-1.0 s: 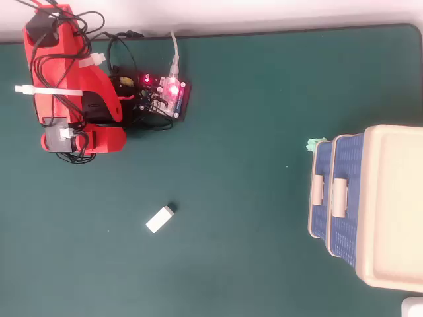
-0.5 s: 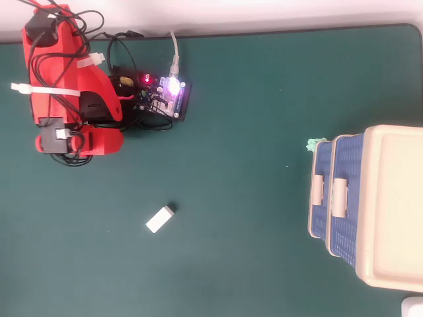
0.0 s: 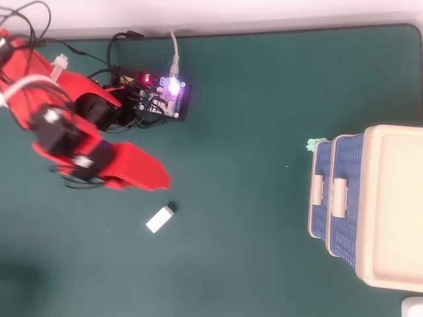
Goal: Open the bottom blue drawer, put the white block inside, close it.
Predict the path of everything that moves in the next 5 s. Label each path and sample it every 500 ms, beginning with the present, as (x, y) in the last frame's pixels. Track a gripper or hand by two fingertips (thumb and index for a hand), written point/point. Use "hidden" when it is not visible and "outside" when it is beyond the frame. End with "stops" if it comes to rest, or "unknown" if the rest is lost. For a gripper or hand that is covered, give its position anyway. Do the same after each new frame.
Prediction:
blue drawer: (365, 197) (365, 197) (365, 197) (363, 197) (354, 195) (309, 189) (296, 186) (291, 185) stops
human hand: outside outside (3, 302)/(33, 308) (12, 303)/(52, 302) (13, 310)/(43, 312) (1, 316)/(9, 311) outside outside outside outside outside
gripper: (171, 163)/(169, 183) (264, 179)/(269, 188) (317, 188)/(315, 191) (322, 183)/(322, 185) (322, 193)/(322, 194) (260, 174)/(261, 175) (247, 174)/(249, 177) (187, 182)/(190, 194) (156, 188)/(154, 209) (167, 205)/(164, 226) (169, 206)/(168, 221)

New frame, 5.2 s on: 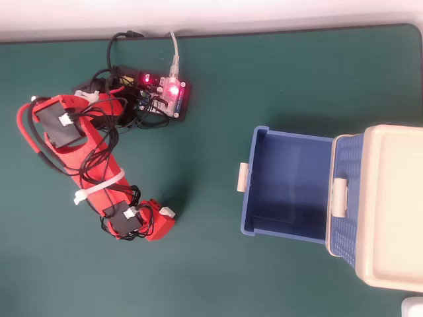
white block: (161, 219) (219, 207) (269, 200) (294, 203) (303, 209) (314, 211) (324, 213) hidden hidden hidden hidden
blue drawer: (291, 185) (291, 185) (291, 185) (291, 185) (296, 186) (307, 188) (318, 190) (356, 196) (365, 197) stops
human hand: outside outside outside outside outside outside (7, 308)/(37, 292) (15, 309)/(47, 295) outside outside outside
gripper: (167, 212)/(166, 219) (161, 223)/(160, 232) (264, 184)/(272, 186) (236, 177)/(258, 181) (215, 165)/(231, 181) (217, 157)/(234, 171) (234, 164)/(249, 177) (297, 182)/(313, 195) (239, 193)/(252, 212) (126, 185)/(103, 197) (138, 138)/(117, 138)

